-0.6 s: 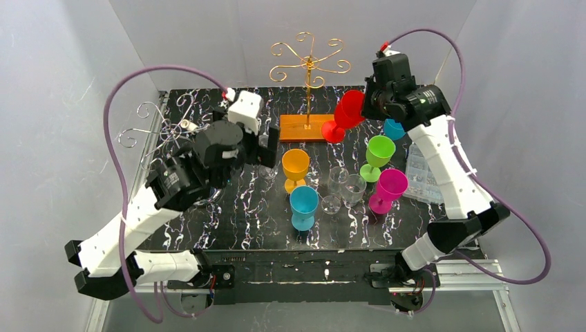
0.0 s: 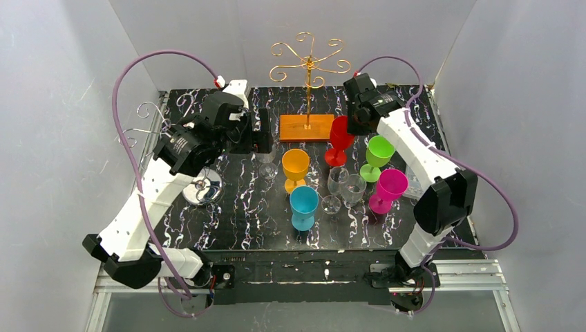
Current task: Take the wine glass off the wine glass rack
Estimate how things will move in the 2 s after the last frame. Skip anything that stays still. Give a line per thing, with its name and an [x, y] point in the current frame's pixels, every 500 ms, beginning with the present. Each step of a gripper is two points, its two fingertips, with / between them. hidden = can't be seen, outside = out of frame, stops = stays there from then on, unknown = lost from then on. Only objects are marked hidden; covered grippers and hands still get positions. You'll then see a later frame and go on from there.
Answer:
robot's left gripper: [244, 138]/[274, 140] [247, 140]/[276, 142] [249, 141]/[277, 143] [249, 140]/[278, 141] [246, 121]/[276, 122]
robot's right gripper: [355, 133]/[355, 133] [352, 139]/[353, 139] [347, 140]/[357, 140] [343, 128]/[364, 129] [349, 97]/[379, 102]

